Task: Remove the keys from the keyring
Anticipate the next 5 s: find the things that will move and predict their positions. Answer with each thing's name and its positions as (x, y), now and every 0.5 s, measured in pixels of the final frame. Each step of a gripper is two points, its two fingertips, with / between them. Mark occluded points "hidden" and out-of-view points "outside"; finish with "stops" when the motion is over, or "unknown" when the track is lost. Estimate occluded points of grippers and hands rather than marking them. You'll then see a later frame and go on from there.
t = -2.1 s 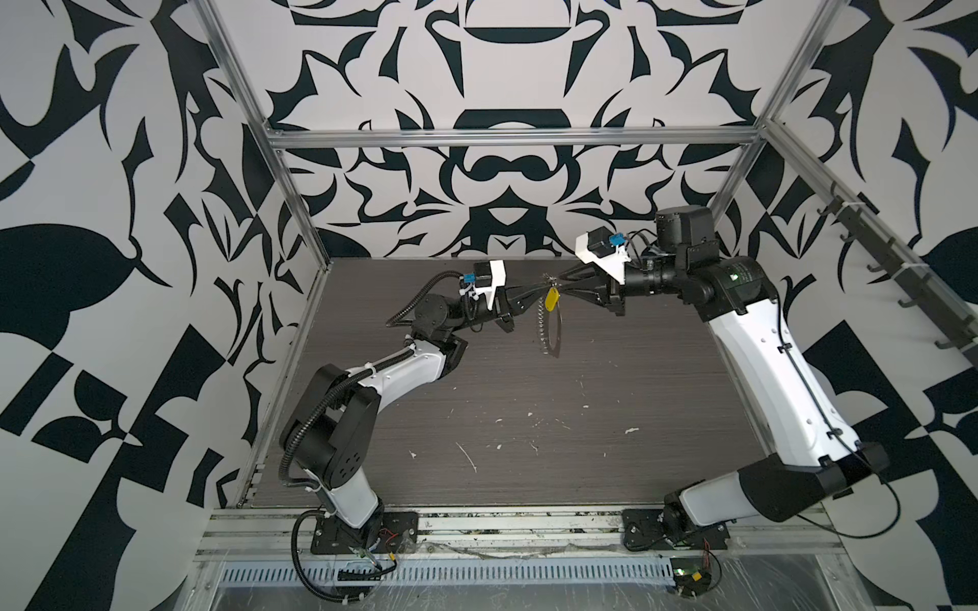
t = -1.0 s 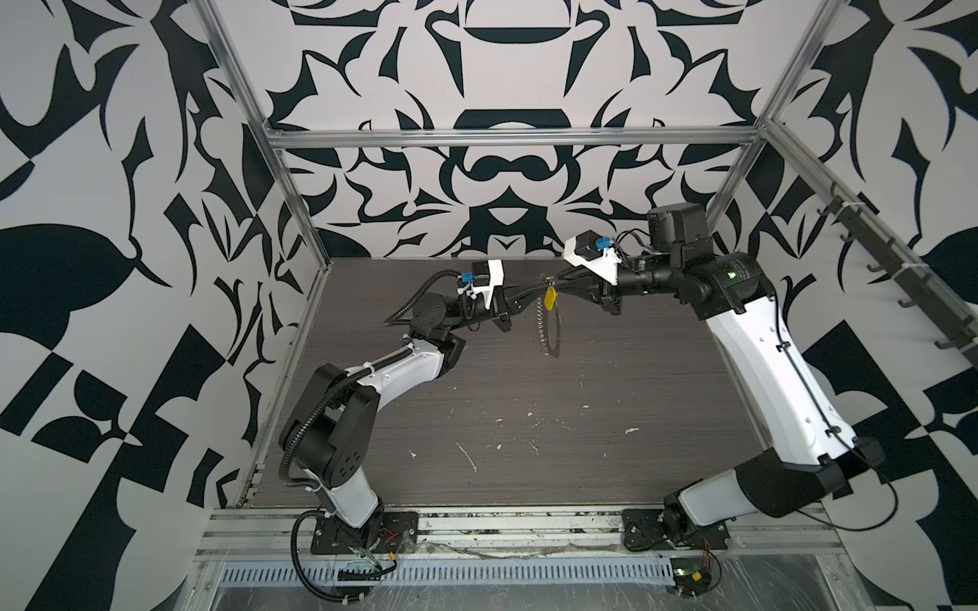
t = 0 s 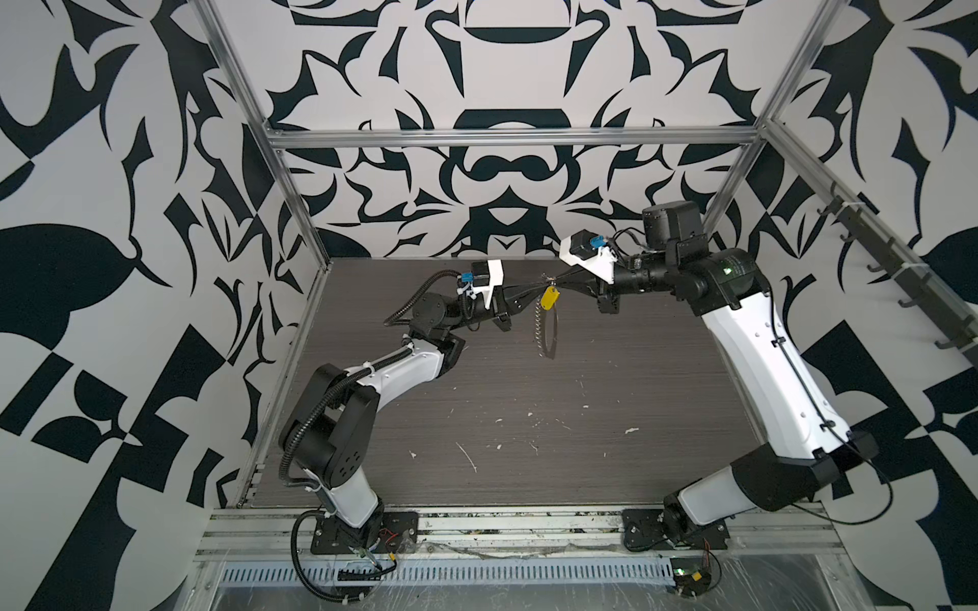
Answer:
key with yellow tag: (549, 296) (555, 305) (550, 310) (544, 305) (542, 309) (540, 309) (541, 304) (534, 295) (528, 284) (526, 271) (525, 266)
large metal keyring with small loops: (547, 321) (551, 321) (548, 326) (538, 324) (539, 325) (541, 322) (540, 321) (537, 314) (531, 305) (529, 294) (530, 288)
robot's left gripper: (548, 283)/(548, 283) (531, 273)/(540, 297) (513, 276)/(524, 290) (523, 292)/(537, 300) (533, 295)/(544, 301) (540, 295)/(541, 295) (536, 292)/(536, 292) (528, 285)/(528, 285) (525, 270)/(525, 270) (519, 256)/(519, 256) (519, 251)/(519, 251)
robot's right gripper: (555, 282)/(555, 282) (557, 286)/(557, 286) (557, 298)/(557, 298) (551, 293)/(551, 293) (548, 294)/(548, 294) (547, 295)/(547, 295) (549, 294)/(549, 294) (547, 286)/(547, 286) (546, 270)/(546, 270) (542, 254)/(542, 254) (542, 257)/(542, 257)

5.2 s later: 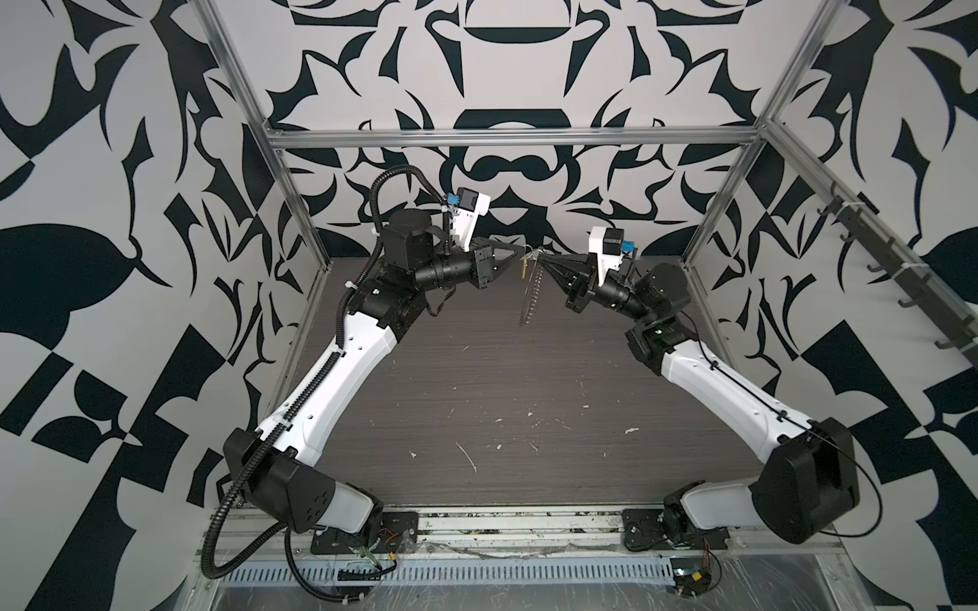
large metal keyring with small loops: (530, 287) (498, 280) (511, 285) (518, 283) (505, 274) (506, 290) (504, 289) (508, 284) stops
robot's right gripper: (543, 258)/(543, 258) (540, 272)/(546, 261) (522, 278)/(529, 265) (514, 272)/(524, 258) (517, 273)/(529, 258) (524, 266)/(537, 251) (511, 272)/(521, 258) (513, 266)/(522, 254) (514, 260)/(524, 249) (519, 256)/(527, 248) (522, 253)/(526, 249)

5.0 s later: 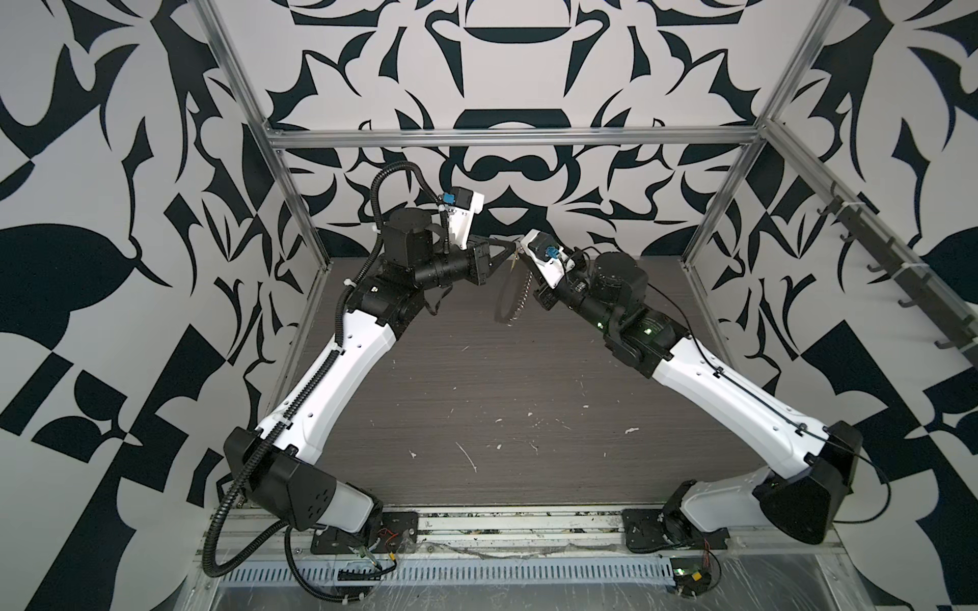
key with yellow tag: (513, 258) (515, 261) (513, 261) (515, 267) (514, 269) (503, 277) (481, 298) hidden (425, 370) stops
large metal keyring with small loops: (513, 284) (518, 283) (515, 287) (515, 284) (518, 286) (525, 294) (550, 314) (584, 342) (597, 345) (607, 352) (613, 361)
robot's left gripper: (515, 247)/(515, 247) (513, 247)/(513, 247) (510, 248)/(510, 248) (511, 250)/(511, 250) (511, 253)/(511, 253) (504, 259)/(504, 259) (470, 300)/(470, 300) (436, 338)/(436, 338) (424, 363)/(424, 363) (423, 355)/(440, 359) (422, 326)/(452, 331)
robot's right gripper: (522, 253)/(526, 249) (521, 252)/(521, 252) (525, 255)/(525, 255) (527, 251)/(527, 251) (526, 247)/(526, 247) (528, 249)/(528, 249) (558, 279)/(558, 279) (600, 315)/(600, 315) (616, 322)/(616, 322) (622, 317)/(622, 317) (628, 332)/(628, 332)

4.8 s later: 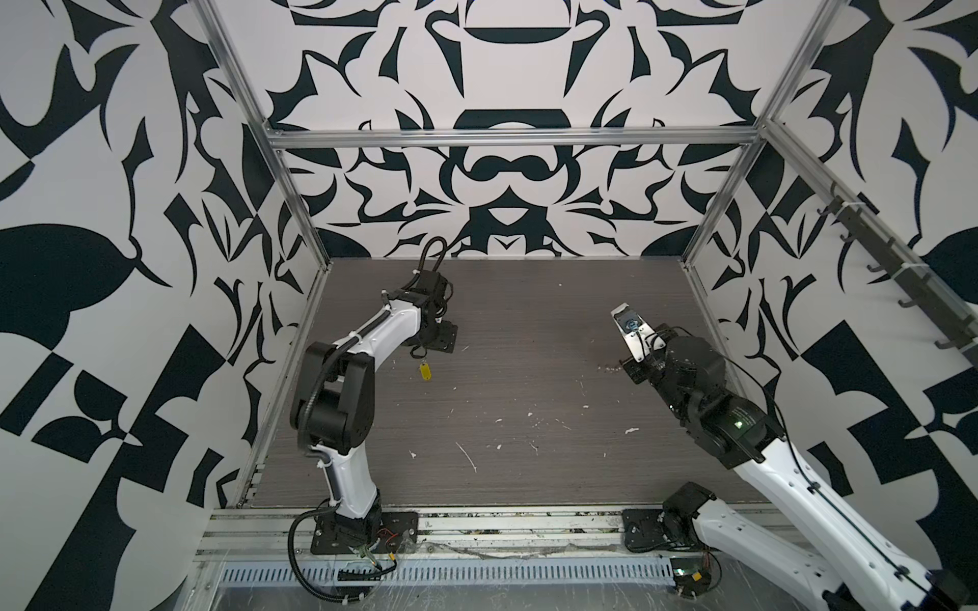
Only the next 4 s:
large metal keyring with small loops: (614, 354) (610, 374) (608, 398) (601, 392) (598, 388) stops
robot's left gripper: (419, 341)/(448, 346) (428, 325)/(457, 328) (429, 326)/(459, 329) (426, 330)/(456, 333) (406, 331)/(444, 335) (369, 320)/(412, 322) (357, 345)/(399, 344) (350, 359)/(389, 353) (348, 348)/(385, 341)
robot's right gripper: (627, 324)/(627, 324) (628, 357)/(628, 357) (621, 361)/(621, 361) (604, 356)/(604, 356) (586, 331)/(616, 310) (608, 329)/(648, 320) (614, 350)/(654, 348) stops

